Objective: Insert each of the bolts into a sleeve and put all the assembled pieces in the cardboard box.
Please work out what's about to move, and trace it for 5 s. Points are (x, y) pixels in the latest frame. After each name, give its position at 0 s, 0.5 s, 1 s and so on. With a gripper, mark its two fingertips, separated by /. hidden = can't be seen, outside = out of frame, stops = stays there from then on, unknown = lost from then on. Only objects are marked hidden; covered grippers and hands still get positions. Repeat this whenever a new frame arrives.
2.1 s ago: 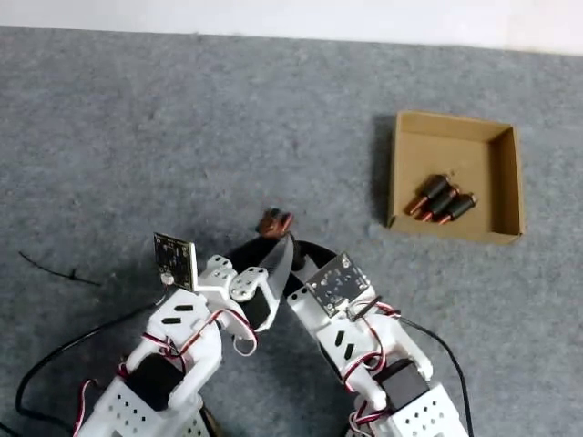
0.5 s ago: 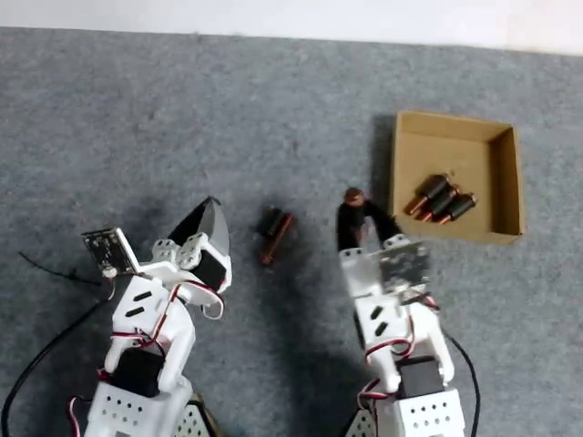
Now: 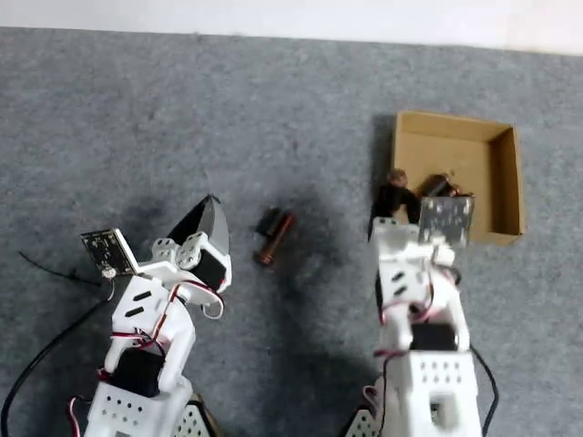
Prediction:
copper bolt: (399, 198) (432, 189) (423, 180) (414, 179) (420, 183) stops
black sleeve: (397, 196) (433, 187) hidden (417, 171) (425, 176) stops
left gripper: (209, 195)/(214, 197) (209, 195)/(214, 197) (209, 195)/(214, 197) (181, 191)/(188, 192) (143, 185)/(150, 186) (136, 183)/(143, 184) stops
right gripper: (384, 187)/(406, 190) (422, 184)/(443, 189) (414, 179)/(440, 187) (321, 208)/(354, 208) (267, 221)/(296, 219) (257, 218)/(287, 219) (258, 218)/(288, 220) (260, 218)/(289, 220) (261, 218)/(290, 220) (262, 218)/(284, 220) (265, 218)/(285, 219)

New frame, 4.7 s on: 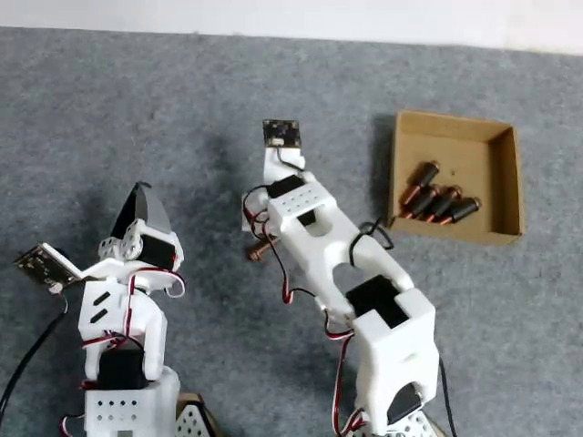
copper bolt: (271, 239) (272, 242) (275, 246) (277, 249) (278, 250) (278, 250) (278, 250) (278, 250) (278, 250) (278, 250) hidden
black sleeve: hidden hidden hidden (307, 209) (339, 224) (372, 237) stops
left gripper: (138, 183)/(145, 184) (138, 183)/(145, 184) (138, 183)/(145, 184) (138, 183)/(145, 184) (149, 183)/(157, 184) (189, 196)/(196, 198) (236, 229)/(244, 233) (252, 249)/(265, 259) (261, 249)/(276, 263) (264, 251)/(275, 262) (257, 252)/(265, 260)
right gripper: (262, 218)/(282, 219) (267, 218)/(286, 218) (280, 215)/(299, 214) (293, 212)/(313, 210) (329, 224)/(350, 222) (361, 237)/(383, 234) stops

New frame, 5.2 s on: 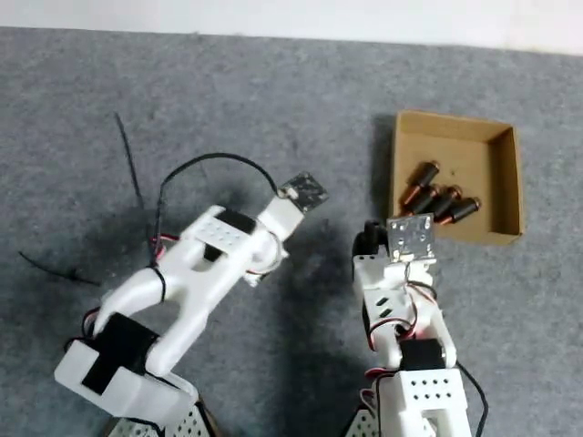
copper bolt: hidden (232, 245) (210, 240) (200, 256) (200, 260) (201, 234) (202, 231) (202, 229) stops
left gripper: (252, 251)/(260, 259) (212, 245)/(217, 256) (191, 240)/(194, 251) (181, 251)/(182, 262) (180, 255)/(180, 266) (181, 225)/(182, 239) (168, 218)/(177, 222) (168, 220)/(182, 215) (189, 235)/(204, 223) (196, 247)/(212, 236) (193, 242)/(206, 230)

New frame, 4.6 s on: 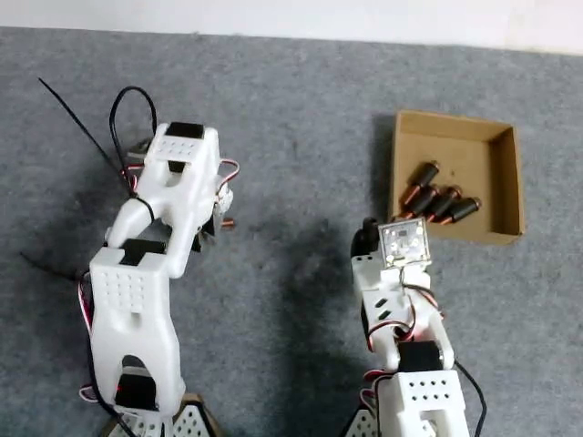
copper bolt: (202, 229) (201, 223) (201, 218) (200, 216) (191, 212) (174, 225) (154, 249) (152, 239) (192, 210) (225, 185) (251, 196)
black sleeve: (371, 231) (371, 231) (371, 231) (371, 231) (371, 231) (371, 231) (371, 231) (355, 233) (346, 236) (323, 234) (305, 215)
left gripper: (197, 249)/(212, 239) (192, 240)/(205, 228) (188, 230)/(197, 217) (187, 226)/(193, 212) (182, 218)/(190, 207) (168, 228)/(177, 220) (147, 250)/(159, 244) (147, 236)/(158, 231) (186, 206)/(199, 200) (217, 181)/(232, 174) (240, 190)/(258, 187)
right gripper: (360, 232)/(382, 228) (360, 232)/(382, 228) (360, 232)/(382, 228) (360, 232)/(382, 228) (360, 232)/(382, 228) (360, 232)/(382, 228) (360, 232)/(382, 228) (345, 234)/(366, 228) (334, 236)/(355, 230) (312, 237)/(332, 227) (293, 216)/(312, 203)

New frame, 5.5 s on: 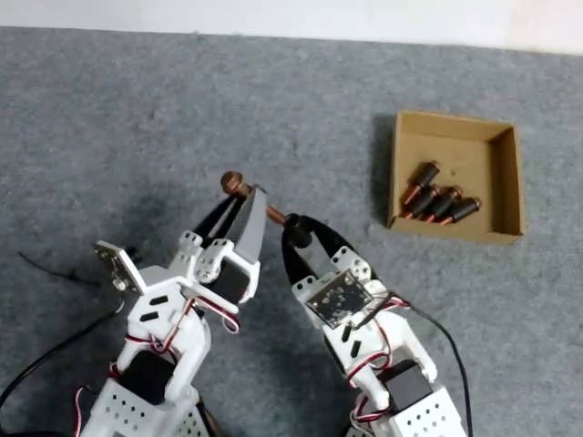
copper bolt: (252, 198) (258, 203) (261, 208) (264, 214) (273, 226) (287, 239) (300, 245) (311, 240) (346, 221) (384, 212) (434, 149)
black sleeve: (298, 230) (299, 232) (296, 237) (291, 243) (291, 244) (292, 244) (297, 242) (309, 237) (344, 218) (384, 210) (435, 147)
left gripper: (241, 191)/(259, 187) (248, 197)/(265, 192) (253, 202)/(269, 198) (257, 207)/(271, 203) (265, 218)/(278, 214) (261, 223)/(285, 219) (237, 217)/(268, 212) (210, 207)/(223, 206) (198, 204)/(204, 205) stops
right gripper: (286, 232)/(303, 218) (287, 234)/(304, 219) (283, 239)/(301, 223) (279, 244)/(296, 229) (278, 246)/(296, 230) (278, 246)/(296, 230) (284, 243)/(302, 228) (296, 236)/(315, 222) (332, 215)/(353, 205) (373, 204)/(396, 199) (423, 144)/(446, 145)

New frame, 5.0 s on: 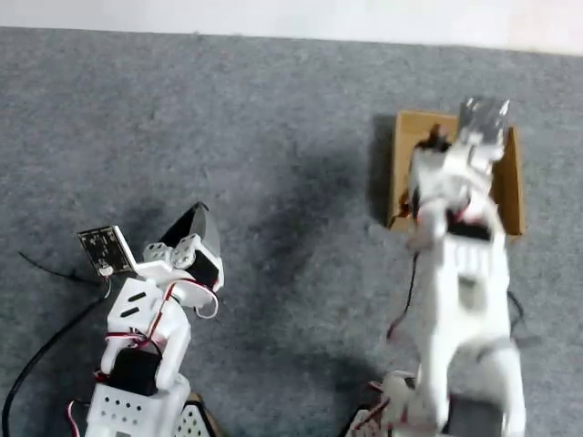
copper bolt: (434, 149) hidden hidden hidden (447, 185) stops
black sleeve: (435, 147) hidden hidden hidden (450, 178) stops
left gripper: (198, 204)/(204, 205) (198, 204)/(204, 205) (198, 204)/(204, 205) (198, 204)/(204, 205) (198, 204)/(204, 205) (202, 227)/(209, 228) (186, 256)/(193, 257) (164, 288)/(171, 289) (151, 307)/(159, 308) stops
right gripper: (423, 144)/(446, 145) (436, 160)/(458, 164) (436, 170)/(468, 179) (415, 176)/(450, 182) (389, 218)/(424, 223) (384, 233)/(416, 252) (381, 256)/(410, 273) (377, 282)/(404, 292) (375, 297)/(401, 304) stops

